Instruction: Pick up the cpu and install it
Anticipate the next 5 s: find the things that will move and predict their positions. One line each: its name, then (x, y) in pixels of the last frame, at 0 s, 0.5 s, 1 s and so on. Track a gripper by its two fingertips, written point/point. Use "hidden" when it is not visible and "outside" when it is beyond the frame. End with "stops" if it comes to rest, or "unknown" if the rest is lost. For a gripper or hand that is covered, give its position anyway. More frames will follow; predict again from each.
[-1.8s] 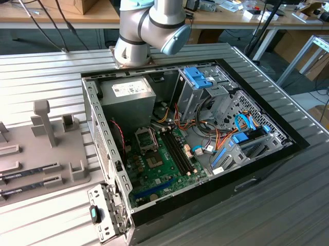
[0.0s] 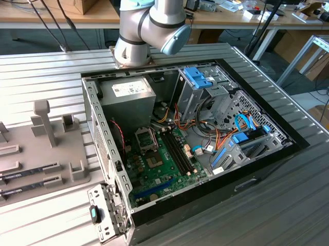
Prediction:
gripper: outside outside outside outside outside outside outside (1, 86)/outside (7, 85)/outside (12, 85)/outside (17, 84)/outside

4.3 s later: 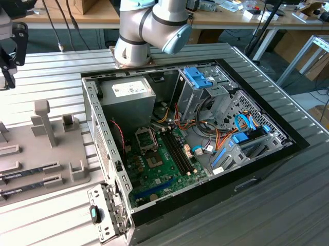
silver square CPU chip: (1, 84) (3, 83) (7, 83) (10, 82) (14, 82) (19, 81) (23, 81) (27, 80) (33, 80) (39, 79) (45, 78)
gripper: (11, 85)/outside (15, 84)/outside (20, 84)/outside (24, 83)/outside (29, 83)/(3, 86) (33, 82)/(7, 85) (37, 82)/(11, 85) (41, 82)/(16, 84) (46, 81)/(21, 83) (53, 80)/(28, 83) (58, 80)/(34, 82)

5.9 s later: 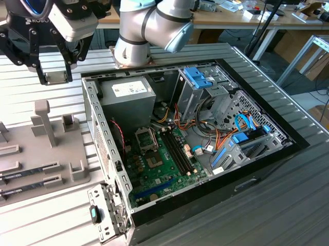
silver square CPU chip: (56, 77) (61, 77) (66, 76) (71, 76) (77, 75) (83, 75) (89, 74) (94, 74) (101, 73) (107, 73) (114, 72)
gripper: (69, 79)/(46, 81) (73, 78)/(50, 80) (78, 78)/(55, 80) (83, 77)/(61, 79) (88, 77)/(67, 79) (93, 76)/(73, 78) (98, 76)/(78, 78) (103, 75)/(83, 77) (112, 74)/(93, 76) (119, 74)/(100, 75) (124, 73)/(106, 75)

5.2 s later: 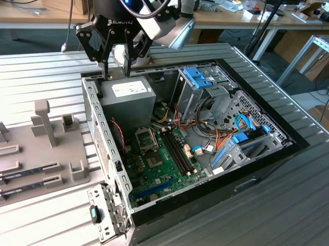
silver square CPU chip: (116, 72) (119, 74) (122, 75) (125, 76) (127, 77) (128, 78) (130, 79) (131, 80) (132, 81) (133, 82) (134, 84)
gripper: (126, 74)/(108, 76) (129, 76)/(111, 78) (132, 77)/(114, 79) (133, 78)/(115, 80) (135, 78)/(117, 80) (137, 79)/(119, 81) (138, 80)/(121, 82) (140, 81)/(122, 83) (141, 82)/(123, 84) (142, 84)/(125, 86) (143, 85)/(126, 87)

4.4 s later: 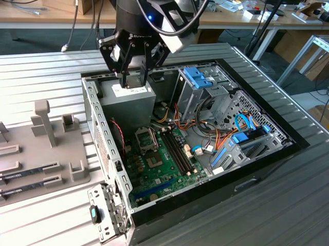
silver square CPU chip: (133, 82) (134, 84) (135, 85) (136, 86) (137, 88) (137, 89) (138, 90) (138, 91) (139, 92) (139, 94) (140, 95)
gripper: (141, 83)/(124, 85) (143, 85)/(125, 87) (143, 86)/(126, 88) (144, 87)/(127, 89) (144, 88)/(127, 91) (145, 90)/(128, 92) (146, 90)/(129, 93) (146, 92)/(130, 94) (147, 93)/(130, 95) (147, 94)/(130, 97) (147, 96)/(131, 98)

